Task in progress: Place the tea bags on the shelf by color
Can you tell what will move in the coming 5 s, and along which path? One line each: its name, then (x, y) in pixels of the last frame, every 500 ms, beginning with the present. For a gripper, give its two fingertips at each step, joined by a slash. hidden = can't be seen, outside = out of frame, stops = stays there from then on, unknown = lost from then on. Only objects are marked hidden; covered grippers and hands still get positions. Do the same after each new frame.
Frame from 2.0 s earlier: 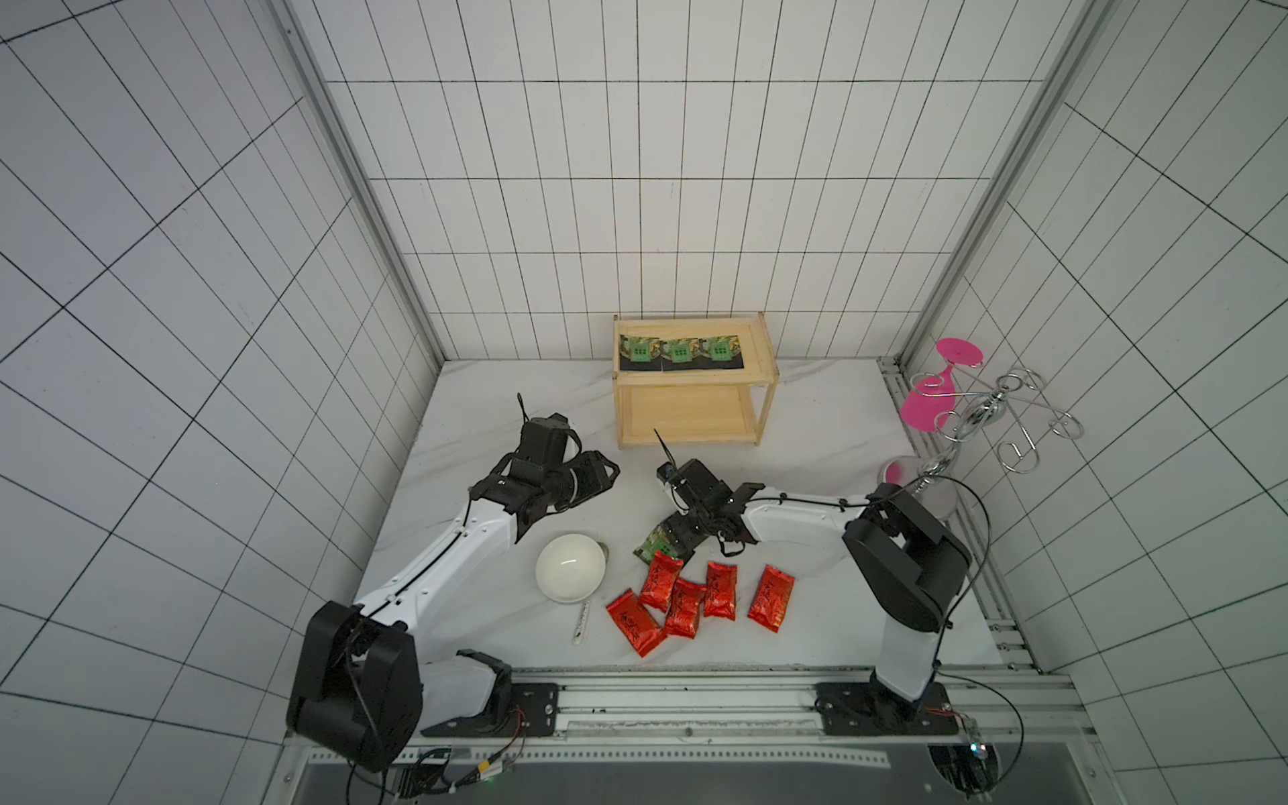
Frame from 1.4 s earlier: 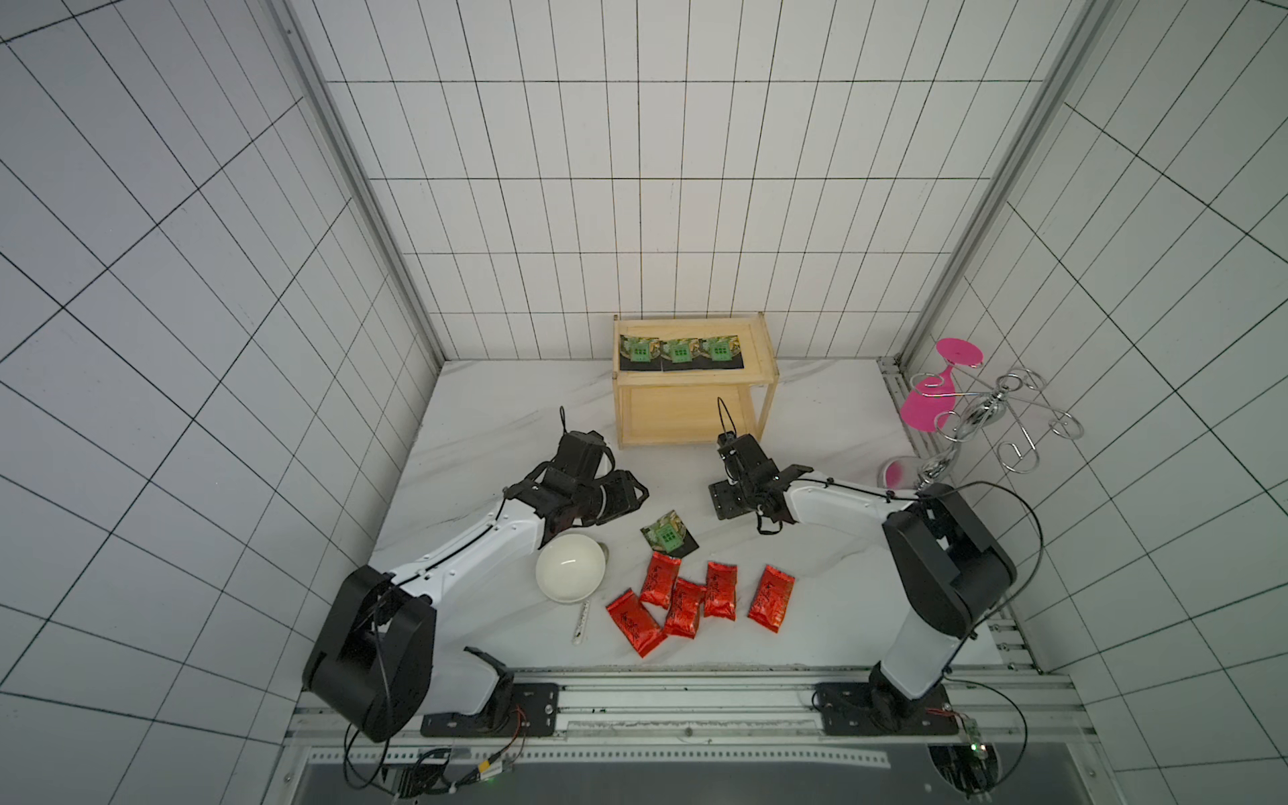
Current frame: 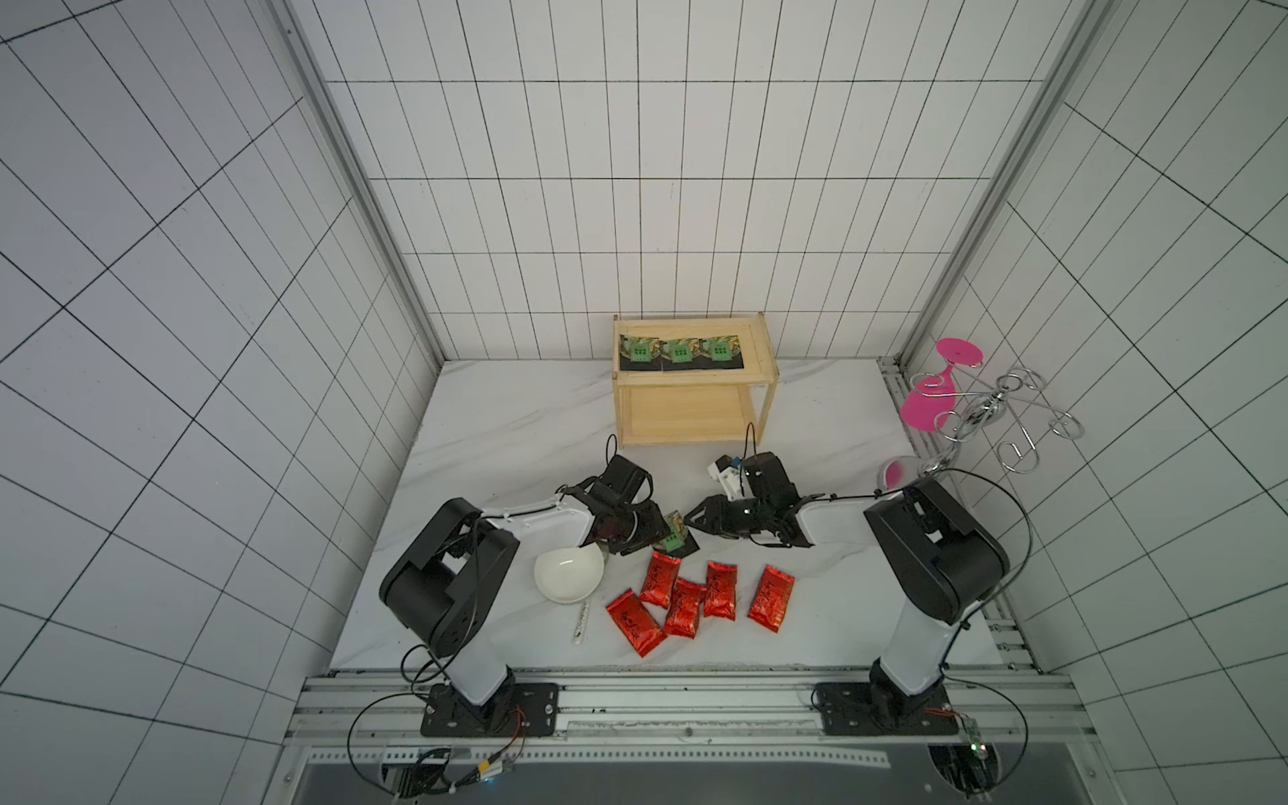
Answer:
green tea bag: (674, 535) (680, 535) (682, 530) (697, 507) (727, 440) (753, 344) stops
robot's left gripper: (649, 541)/(669, 533) (656, 536)/(675, 528) (656, 533)/(673, 526) (636, 503)/(653, 494) (622, 476)/(639, 467) (625, 467)/(643, 458) (621, 469)/(638, 460) (619, 469)/(636, 459) (618, 468)/(635, 459) (616, 466)/(633, 457) (616, 478)/(634, 471)
robot's right gripper: (685, 521)/(696, 524) (683, 518)/(691, 523) (692, 519)/(693, 520) (707, 495)/(708, 496) (753, 420)/(754, 420) (771, 327)/(771, 328) (765, 326)/(765, 326) (765, 326)/(766, 326) (767, 328)/(771, 333) (771, 316)/(778, 322) (776, 391)/(787, 393)

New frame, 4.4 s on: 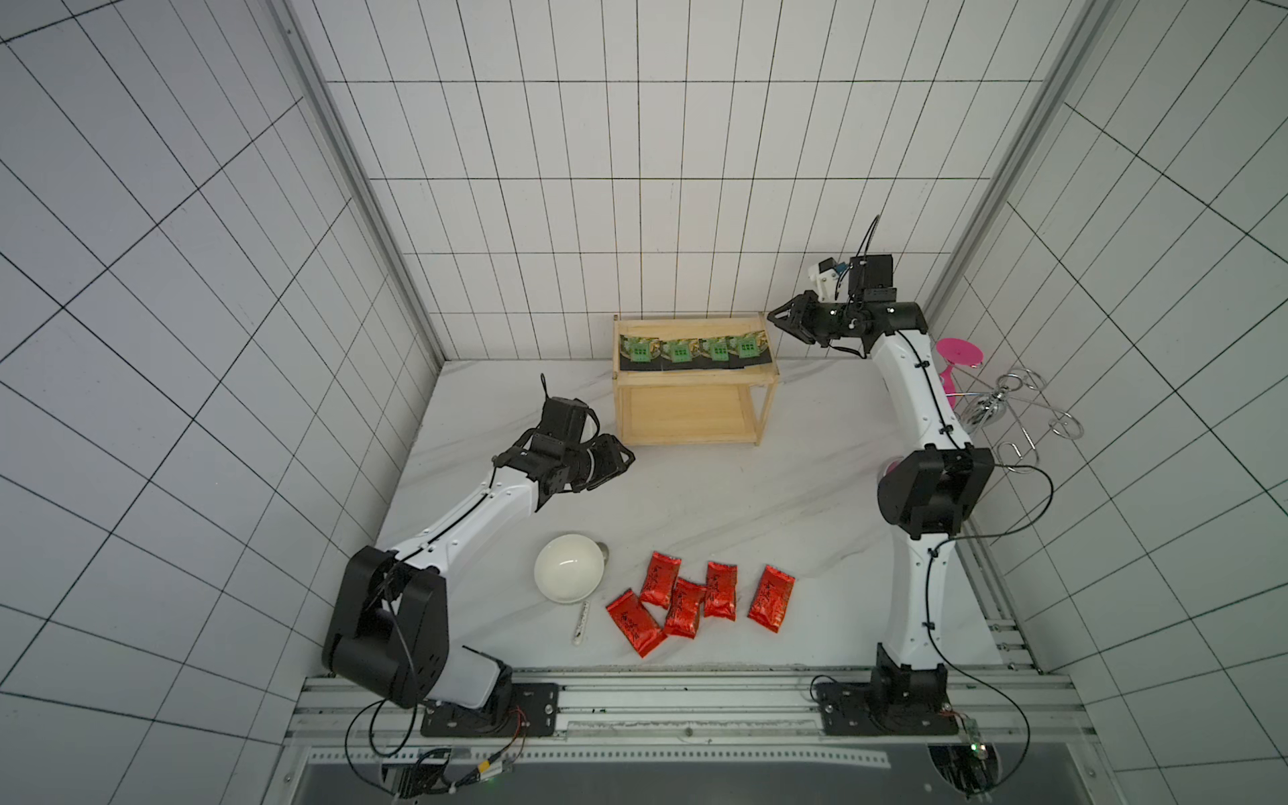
red tea bag: (771, 598) (771, 598) (771, 598) (771, 598) (770, 590) (760, 558) (754, 539) stops
robot's left gripper: (616, 467)/(633, 457) (614, 470)/(632, 462) (617, 491)/(637, 485) (614, 493)/(639, 486) (613, 496)/(637, 488) (611, 497)/(635, 489) (633, 504)/(657, 497) (686, 500)/(712, 495) (705, 513)/(731, 509) (728, 509)/(752, 509) (733, 521)/(749, 523)
robot's right gripper: (771, 315)/(778, 321) (769, 362)/(779, 365) (779, 542)/(807, 545) (753, 583)/(796, 594) (759, 585)/(786, 590) (747, 545)/(774, 542) (732, 515)/(766, 503) (751, 551)/(791, 543) (771, 544)/(806, 549) (768, 542)/(792, 550) (772, 538)/(792, 548)

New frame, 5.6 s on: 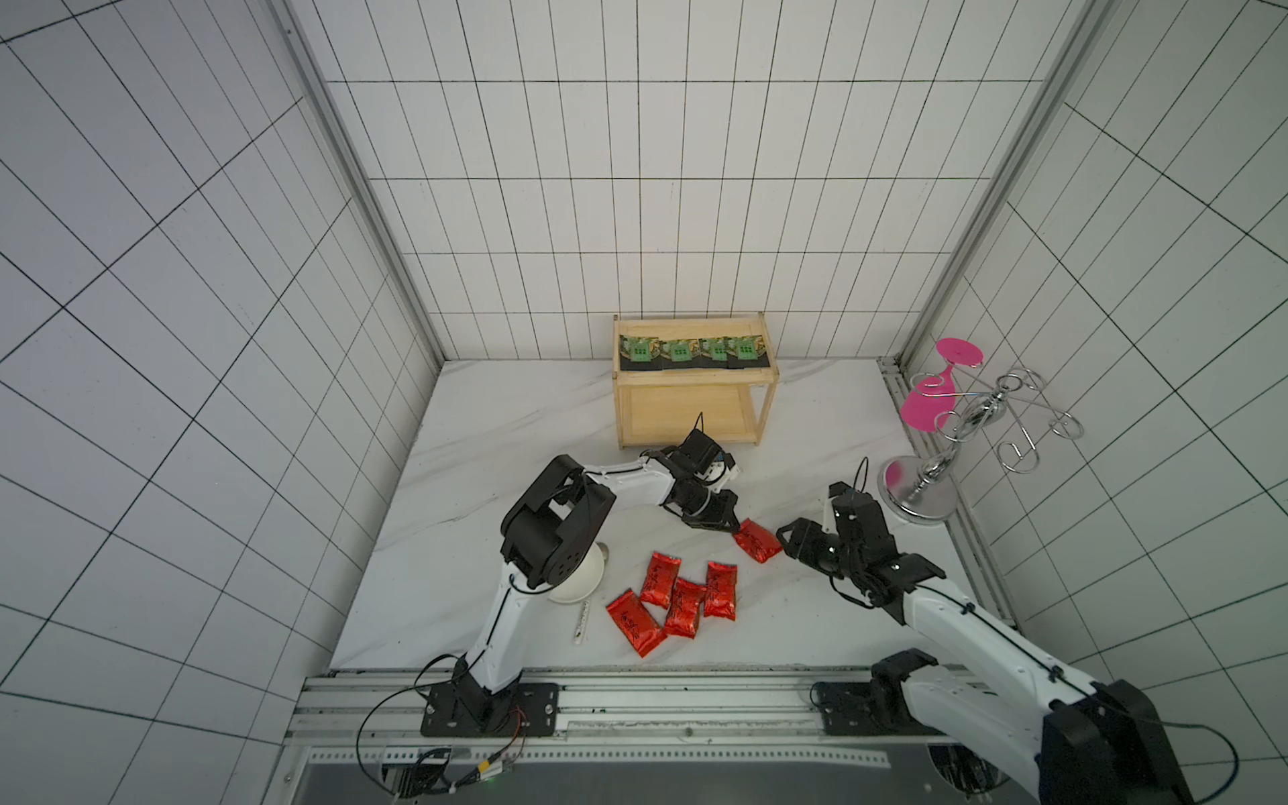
red tea bag: (757, 539) (732, 530) (730, 515) (729, 501) (731, 503) (730, 487) (693, 443) (659, 405) (647, 413) stops
robot's left gripper: (738, 530)/(739, 530) (706, 513)/(706, 513) (705, 495)/(706, 494) (707, 491)/(707, 490) (706, 492)/(706, 492) (652, 459)/(674, 449) (561, 473)/(589, 461) (531, 481)/(562, 467) stops
robot's right gripper: (777, 533)/(796, 543) (762, 516)/(774, 532) (746, 517)/(749, 528) (745, 511)/(746, 512) (752, 511)/(752, 511) (749, 494)/(749, 494) (697, 419)/(697, 419) (669, 413)/(669, 413) (650, 418)/(654, 427) (641, 417)/(643, 420) (638, 419)/(638, 419)

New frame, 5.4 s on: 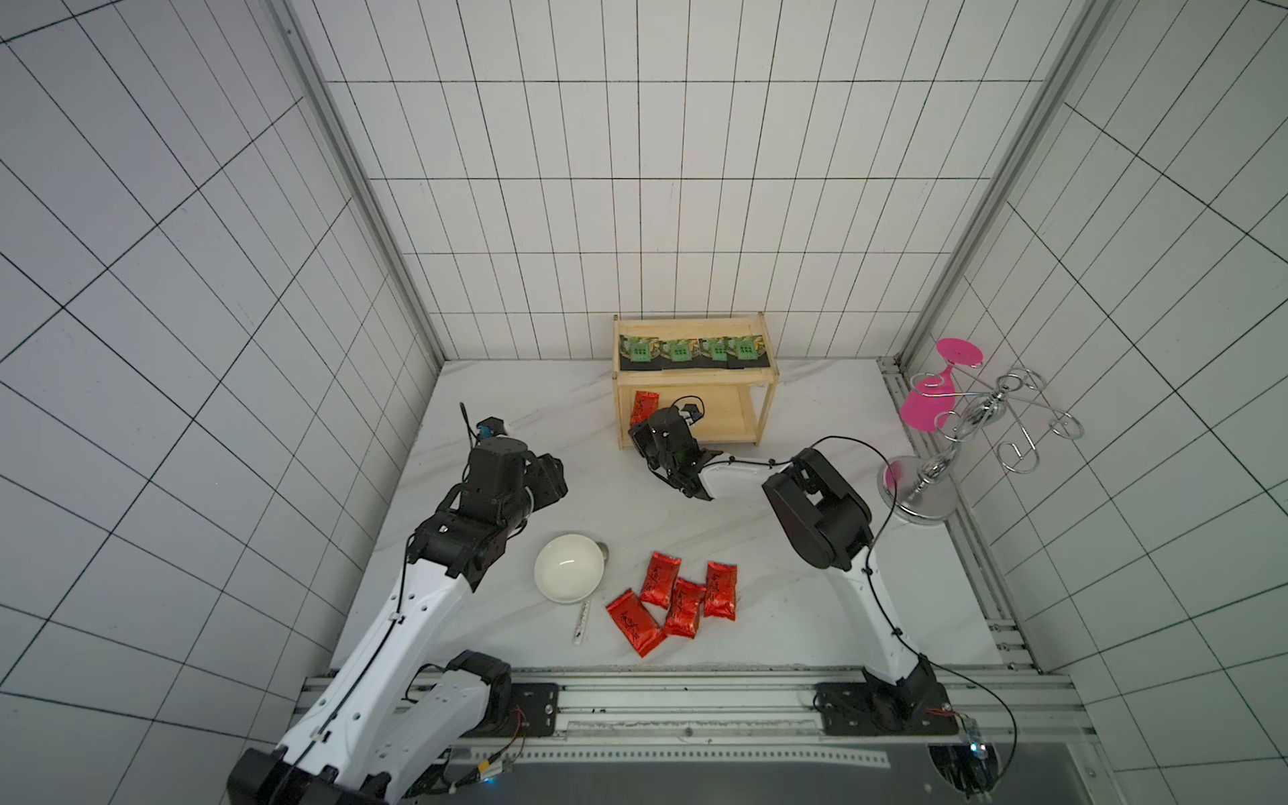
robot's right gripper: (634, 426)/(634, 426) (649, 420)/(654, 425) (655, 416)/(662, 427) (656, 426)/(660, 433) (654, 424)/(658, 430) (654, 421)/(657, 427) (657, 420)/(658, 421) stops

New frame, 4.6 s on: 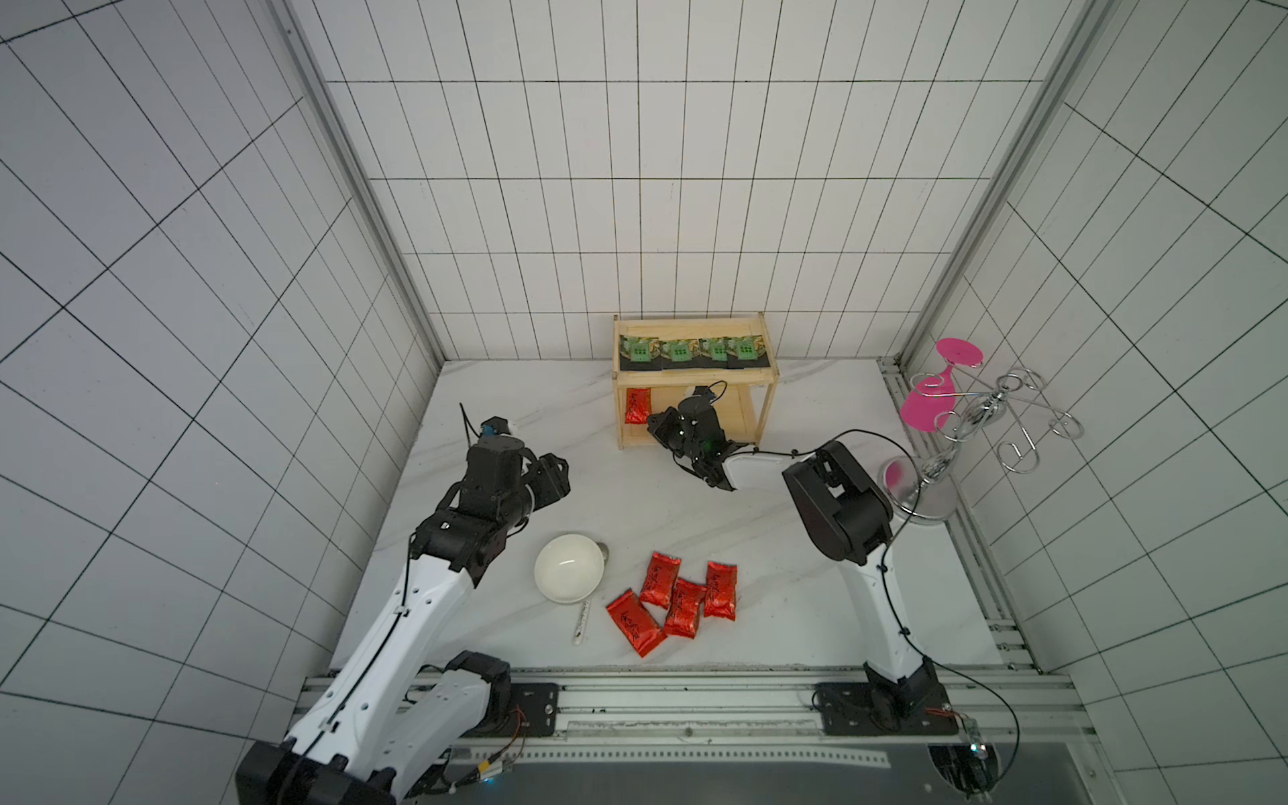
red tea bag: (721, 590) (721, 590) (721, 590) (721, 590) hidden hidden (722, 590) (724, 557) (726, 547) stops
robot's left gripper: (535, 478)/(565, 464) (536, 478)/(565, 465) (537, 480)/(566, 466) (550, 480)/(578, 468) (585, 494)/(614, 487) (606, 509)/(636, 503) (608, 508)/(638, 503) (617, 512)/(646, 506) (675, 527)/(702, 526) (689, 538)/(708, 539) (698, 538)/(707, 538)
robot's right gripper: (649, 417)/(649, 417) (648, 421)/(648, 421) (645, 430)/(647, 432) (651, 423)/(663, 432) (687, 506)/(707, 506) (696, 584)/(734, 571) (716, 604)/(748, 592) (729, 575)/(757, 569) (742, 546)/(761, 544) (745, 540)/(746, 541) (740, 546)/(741, 547)

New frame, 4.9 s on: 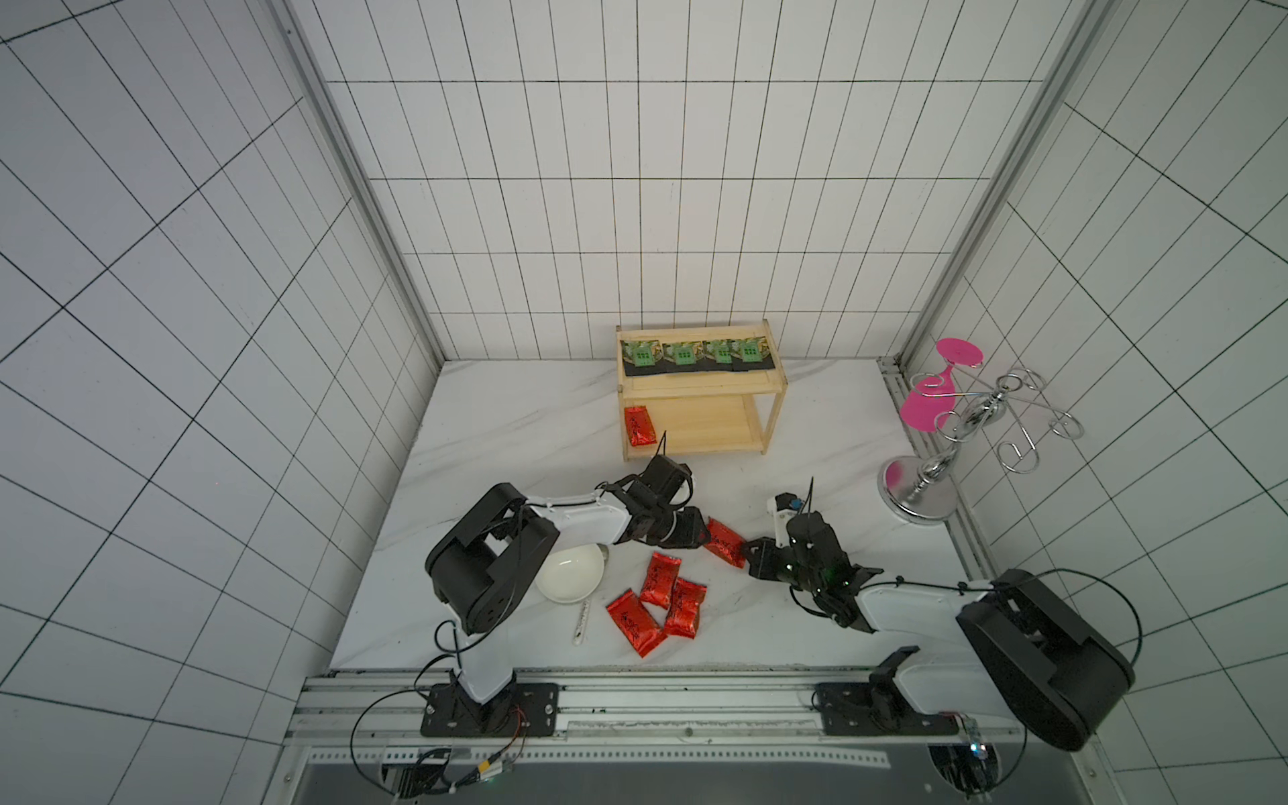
red tea bag: (727, 543) (714, 531) (721, 503) (721, 502) (717, 490) (708, 462) (690, 437) (672, 417) stops
robot's left gripper: (696, 539)/(709, 539) (693, 529)/(693, 529) (695, 504)/(696, 503) (694, 503)/(694, 503) (696, 501)/(696, 501) (609, 469)/(637, 462) (539, 479)/(570, 469) (535, 482)/(566, 471) (535, 482)/(566, 471) (535, 482)/(567, 471) (573, 498)/(601, 491)
robot's right gripper: (741, 548)/(742, 548) (748, 532)/(753, 534) (743, 507)/(749, 513) (748, 499)/(753, 506) (740, 504)/(740, 504) (732, 484)/(732, 484) (699, 435)/(699, 435) (683, 428)/(684, 429) (673, 422)/(675, 430) (673, 424)/(681, 445) (672, 506)/(695, 510)

